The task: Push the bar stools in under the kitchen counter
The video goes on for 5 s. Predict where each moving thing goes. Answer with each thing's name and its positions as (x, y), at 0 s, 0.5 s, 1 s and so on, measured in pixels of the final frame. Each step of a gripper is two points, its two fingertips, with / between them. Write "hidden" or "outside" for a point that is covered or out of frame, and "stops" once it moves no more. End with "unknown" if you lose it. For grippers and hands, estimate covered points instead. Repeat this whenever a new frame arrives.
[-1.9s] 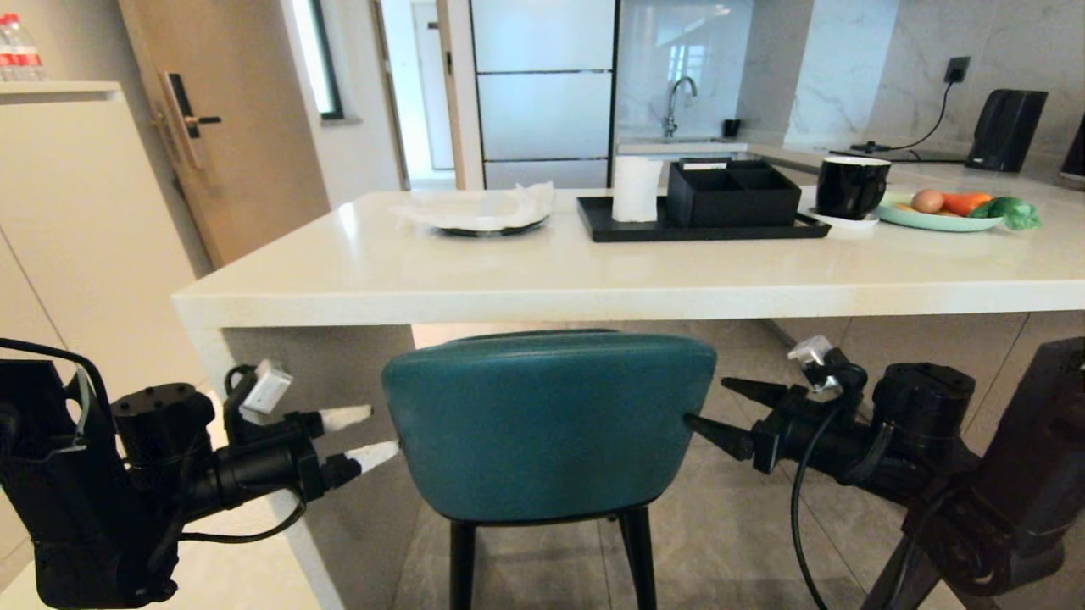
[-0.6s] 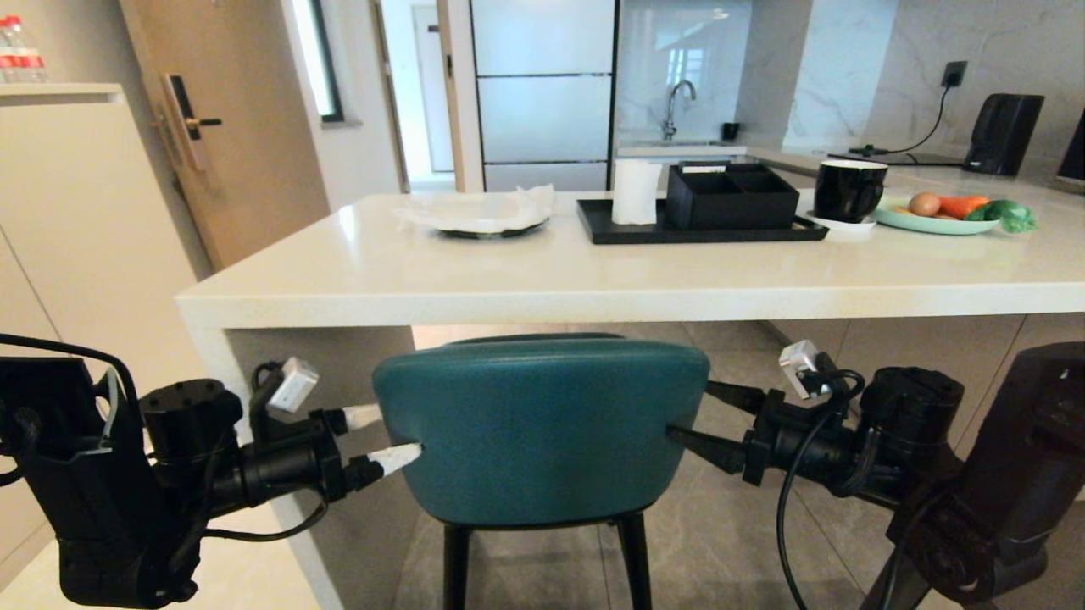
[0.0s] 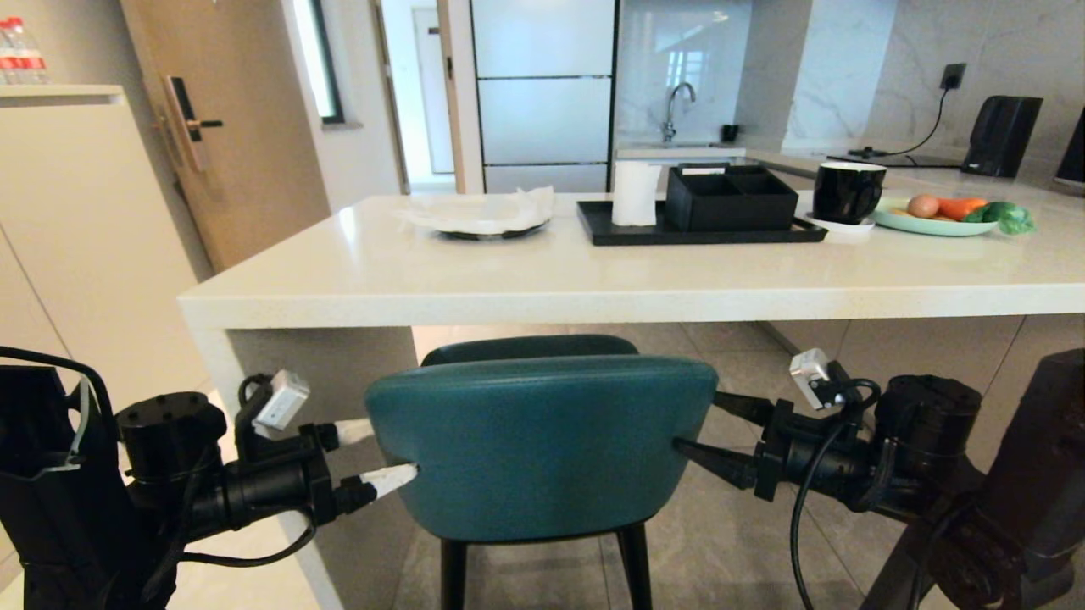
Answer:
teal bar stool: (541, 456) (541, 452) (541, 448) (542, 441) (544, 452) (546, 468) (554, 466) (565, 464) stops
robot's left gripper: (417, 412)/(442, 457) (415, 414)/(440, 462) (416, 410)/(441, 458) (421, 391)/(451, 434) (414, 384)/(443, 422) (403, 419)/(433, 461) (395, 422)/(424, 467) (391, 387)/(422, 424) (330, 395)/(366, 431) (271, 381)/(329, 400) (265, 376)/(324, 395)
robot's right gripper: (664, 453)/(683, 400) (669, 455)/(688, 401) (666, 454)/(686, 400) (655, 426)/(679, 379) (650, 414)/(682, 368) (628, 473)/(654, 406) (677, 446)/(704, 401) (698, 456)/(723, 405) (753, 405)/(788, 359) (830, 345)/(910, 326) (844, 340)/(924, 324)

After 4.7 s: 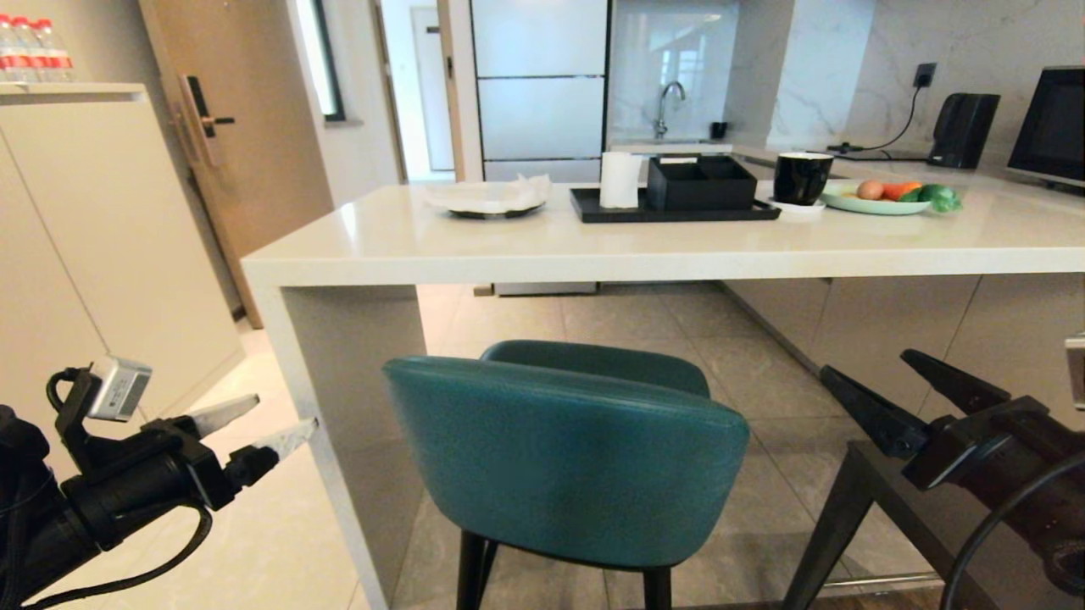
robot's left gripper: (269, 378)/(327, 398) (257, 378)/(316, 396) (257, 360)/(315, 378) (265, 357)/(321, 373) (277, 359)/(319, 371) (324, 364)/(326, 364) (362, 365)/(364, 365) (403, 360)/(405, 361) (435, 364)/(437, 365) (449, 401)/(451, 402) (432, 410)/(434, 410)
robot's right gripper: (837, 343)/(918, 325) (856, 333)/(936, 320) (885, 339)/(929, 333) (906, 355)/(907, 355) (906, 368)/(908, 368) (904, 389)/(905, 389) (859, 380)/(860, 380) (777, 382)/(779, 381) (747, 411)/(749, 410) (728, 405)/(730, 405) (719, 414)/(721, 414)

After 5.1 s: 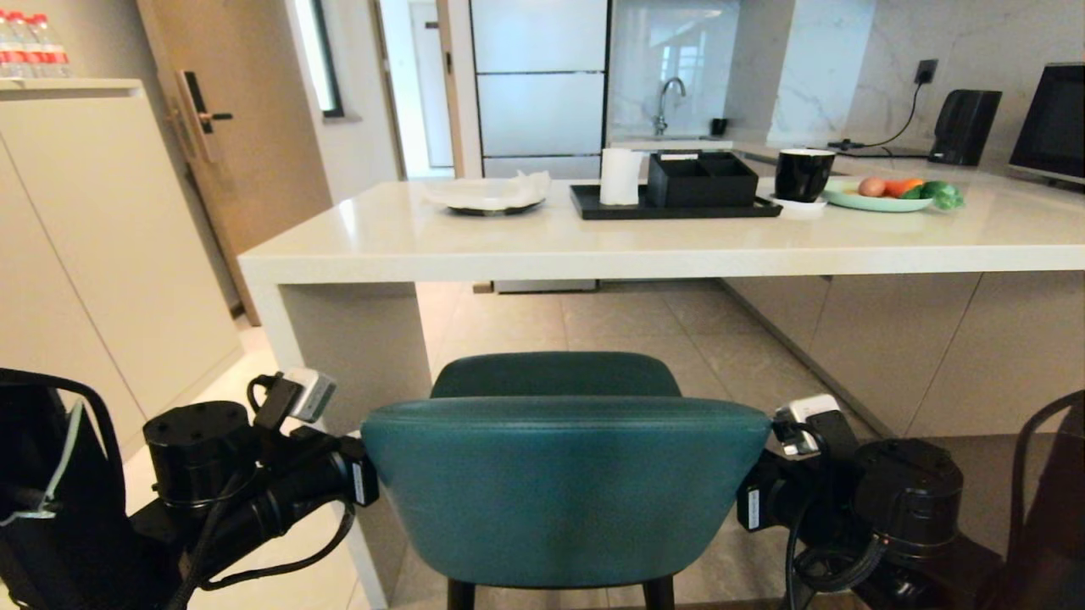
teal bar stool: (563, 478) (556, 481) (552, 476) (549, 470) (546, 462) (543, 446) (542, 442) (542, 442) (540, 442) (537, 446) (526, 455)
robot's left gripper: (426, 405)/(428, 406) (408, 399)/(410, 400) (408, 399)/(410, 400) (407, 392)/(409, 393) (407, 392)/(409, 393) (406, 389)/(408, 390) (387, 387)/(389, 387) (356, 397)/(358, 397) (365, 388)/(367, 388) (395, 392)/(398, 391) (390, 389)/(392, 389)
robot's right gripper: (720, 424)/(722, 423) (719, 429)/(720, 428) (721, 426)/(723, 426) (721, 424)/(723, 424) (717, 423)/(718, 423) (719, 422)/(720, 422) (780, 377)/(782, 377) (737, 321)/(739, 321) (675, 312)/(676, 312) (665, 338)/(666, 337) (663, 354)/(664, 354)

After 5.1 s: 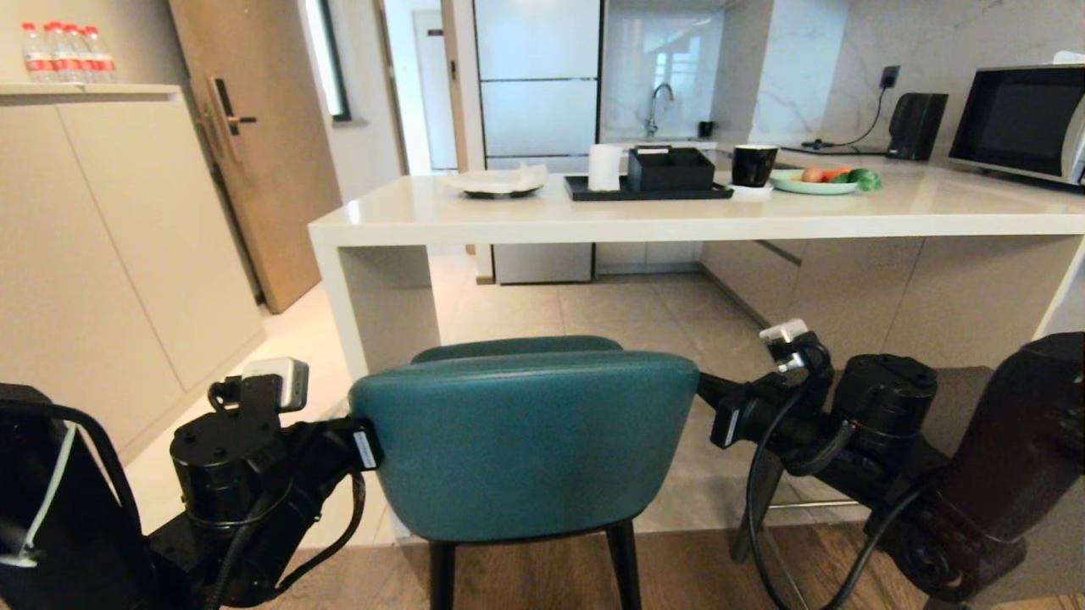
teal bar stool: (524, 456) (533, 461) (536, 461) (551, 457) (553, 446) (554, 443) (556, 441) (550, 439) (544, 438) (538, 438) (533, 437)
robot's left gripper: (390, 389)/(392, 389) (396, 390)/(399, 390) (399, 391)/(402, 391) (408, 390)/(410, 390) (410, 391)/(412, 391) (410, 387)/(413, 387) (411, 371)/(414, 371) (408, 372)/(411, 372) (389, 354)/(391, 354) (384, 364)/(386, 364) (361, 363)/(364, 363)
robot's right gripper: (662, 355)/(663, 355) (669, 357)/(670, 357) (676, 354)/(677, 354) (693, 353)/(694, 353) (695, 357)/(696, 356) (697, 356)/(698, 355) (701, 346)/(702, 346) (695, 342)/(696, 342) (685, 338)/(686, 338) (704, 321)/(705, 321) (714, 328)/(715, 328)

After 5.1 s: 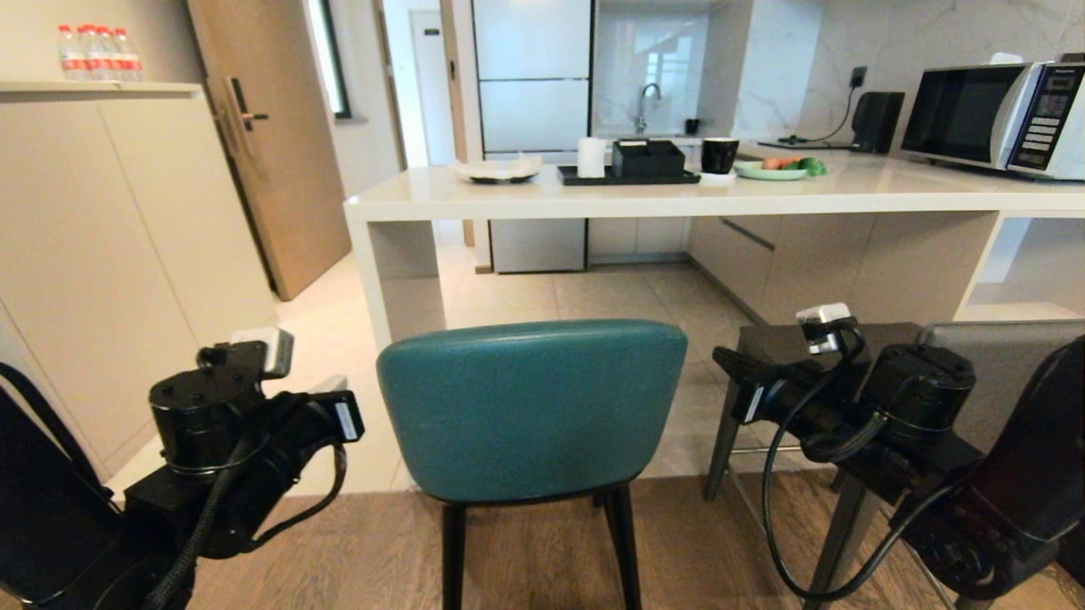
robot's left gripper: (350, 363)/(352, 363) (241, 326)/(243, 325) (143, 297)/(147, 296) outside outside outside outside outside outside stops
robot's right gripper: (721, 326)/(722, 326) (844, 318)/(846, 318) outside outside outside outside outside outside stops

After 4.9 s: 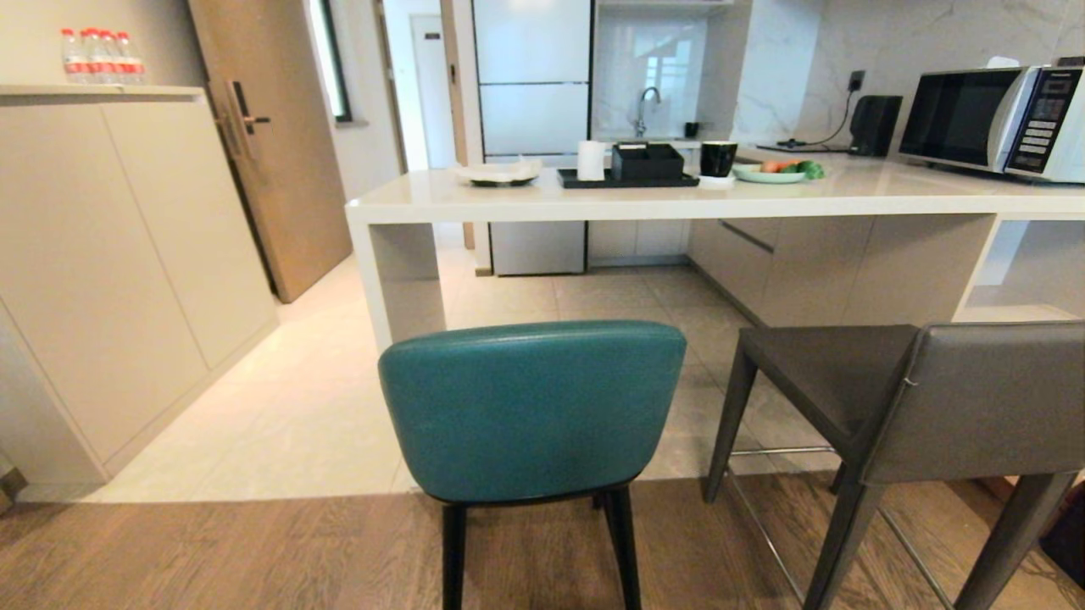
teal bar stool: (532, 437) (516, 439) (449, 440) (381, 442) (319, 442) (259, 442) (208, 442) (173, 442) (150, 453) (131, 473) (122, 485)

